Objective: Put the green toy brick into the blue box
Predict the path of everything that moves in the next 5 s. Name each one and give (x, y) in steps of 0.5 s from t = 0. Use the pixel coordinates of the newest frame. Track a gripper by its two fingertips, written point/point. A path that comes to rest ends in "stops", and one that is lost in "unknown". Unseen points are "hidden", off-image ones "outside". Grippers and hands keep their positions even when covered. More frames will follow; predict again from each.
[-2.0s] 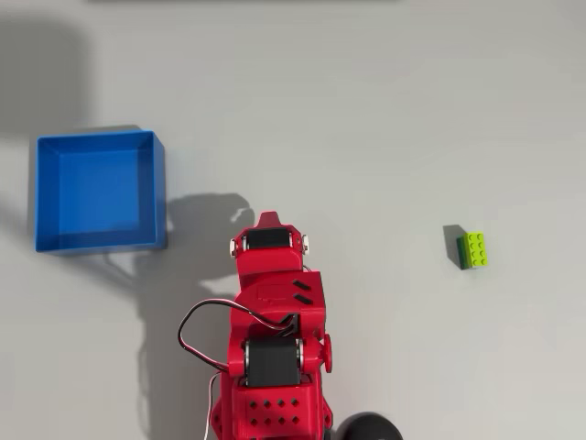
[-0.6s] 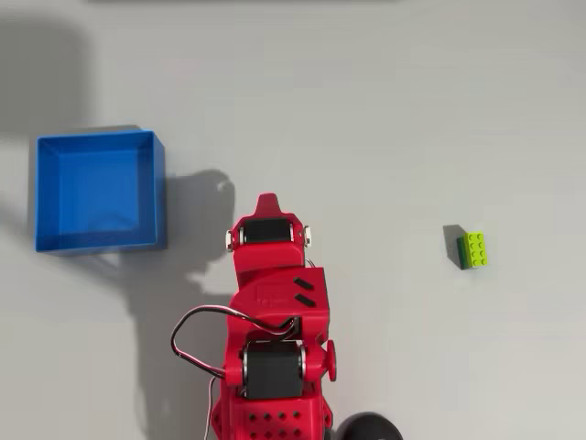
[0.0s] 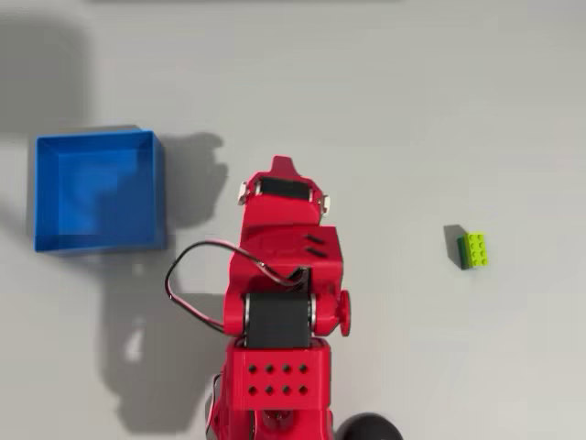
green toy brick: (473, 250) (473, 250) (473, 250) hidden hidden hidden (470, 250) (461, 250) (452, 241) (432, 210) (407, 172)
red robot gripper: (283, 158)/(282, 169) (348, 172)/(338, 195) (424, 196)/(401, 230) (474, 229)/(440, 258) (493, 226)/(457, 255) (494, 234)/(457, 261) (485, 238)/(452, 262) (471, 243)/(448, 261) (461, 235)/(442, 251) (441, 202)/(423, 219) (398, 157)/(385, 178)

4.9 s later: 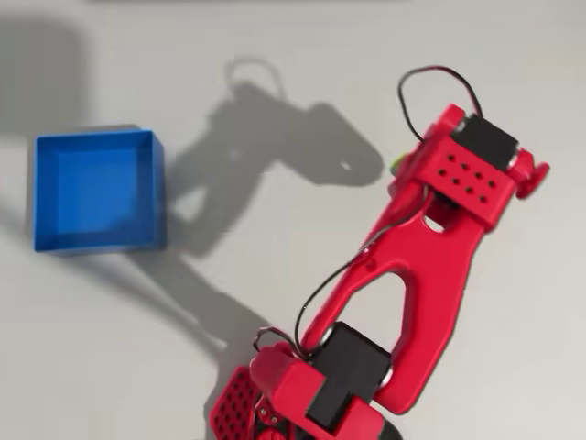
green toy brick: (407, 172) hidden hidden hidden hidden hidden hidden hidden hidden hidden (97, 175)
red robot gripper: (415, 163)/(399, 183) (331, 133)/(326, 157) (223, 130)/(227, 154) (156, 152)/(166, 173) (88, 174)/(104, 192) (90, 178)/(106, 195) (86, 169)/(113, 197) (90, 162)/(117, 193) (105, 149)/(128, 181) (125, 130)/(144, 164) (196, 109)/(205, 145)

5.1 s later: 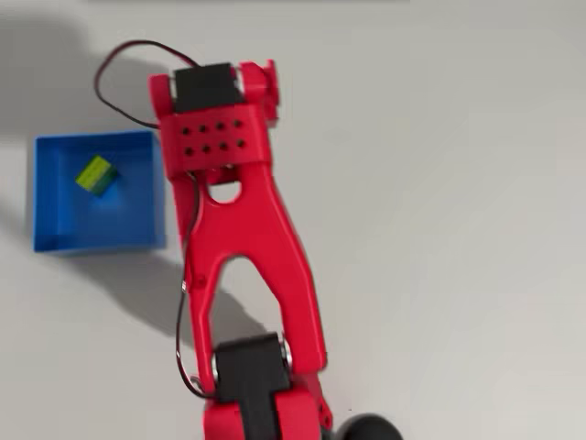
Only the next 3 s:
red robot gripper: (211, 106)/(219, 142) (279, 140)/(278, 169) (279, 164)/(278, 186) (279, 188)/(278, 203) (278, 212)/(278, 221) stops

